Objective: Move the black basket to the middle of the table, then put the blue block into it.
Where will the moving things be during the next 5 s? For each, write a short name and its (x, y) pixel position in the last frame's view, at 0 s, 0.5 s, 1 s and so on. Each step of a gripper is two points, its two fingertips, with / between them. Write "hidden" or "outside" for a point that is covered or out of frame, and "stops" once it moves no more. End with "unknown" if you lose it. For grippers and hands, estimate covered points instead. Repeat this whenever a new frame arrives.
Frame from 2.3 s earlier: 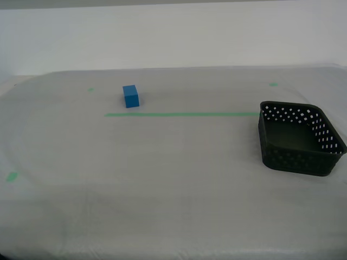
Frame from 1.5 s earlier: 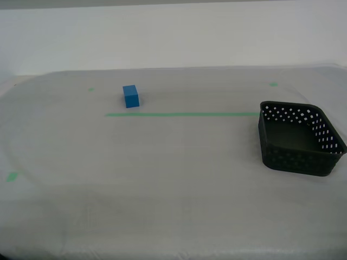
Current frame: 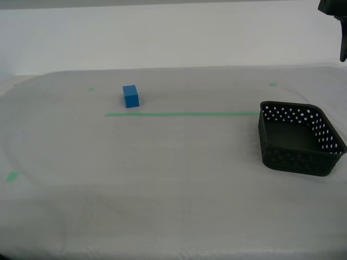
right gripper: (342, 62)/(346, 65) (325, 85)/(346, 88) (312, 106)/(346, 110) (308, 121)/(346, 127) (308, 127)/(346, 132) (309, 134)/(346, 138) (310, 139)/(346, 142) (307, 144)/(346, 145) (309, 148)/(346, 150) (313, 146)/(338, 147) (318, 143)/(328, 143)

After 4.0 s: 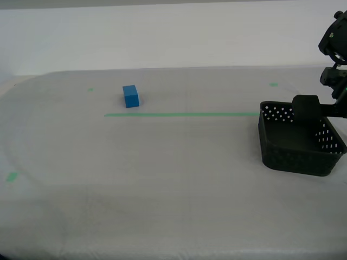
black perforated basket: (300, 139) (300, 139) (300, 139) (297, 122) (294, 96) (290, 70) (268, 47) (240, 33) (214, 29) (200, 53) (187, 70)
right gripper: (309, 148)/(346, 150) (314, 145)/(337, 147) (318, 142)/(328, 143) (318, 125)/(322, 126) (315, 99)/(319, 100) (312, 73)/(316, 74) (291, 48)/(295, 49) (264, 33)/(268, 34) (242, 31)/(246, 32) (226, 55)/(229, 56) (212, 72)/(215, 74)

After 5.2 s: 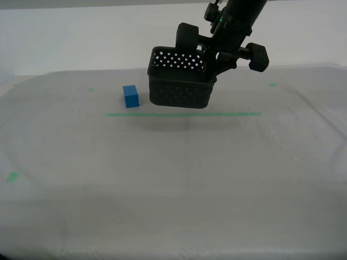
black perforated basket: (181, 77) (181, 98) (192, 95) (194, 102) (195, 103) (195, 103) (193, 108) stops
right gripper: (205, 79)/(208, 80) (205, 97)/(208, 97) (214, 95)/(218, 95) (217, 101)/(220, 102) (217, 102)/(221, 103) (217, 102)/(220, 103) (209, 101)/(225, 103) (203, 98)/(227, 100) (197, 76)/(225, 80) (204, 69)/(236, 71) (221, 48)/(255, 51)

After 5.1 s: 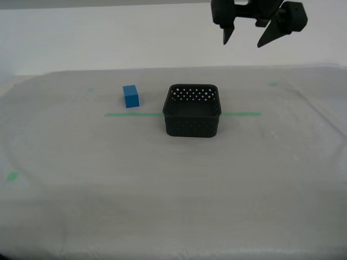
right gripper: (224, 44)/(258, 47) (262, 31)/(298, 34) (300, 19)/(338, 21) (307, 17)/(346, 18) stops

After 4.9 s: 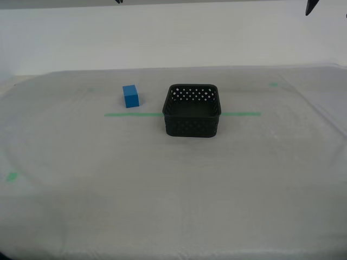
left gripper: (119, 3)/(122, 3) (110, 2)/(116, 1) (102, 3)/(119, 1) (94, 4)/(124, 0) (89, 5)/(126, 0) (87, 6)/(125, 0) (88, 20)/(125, 11) (102, 50)/(136, 41) (107, 66)/(138, 60) (110, 77)/(139, 72) (112, 87)/(141, 81)

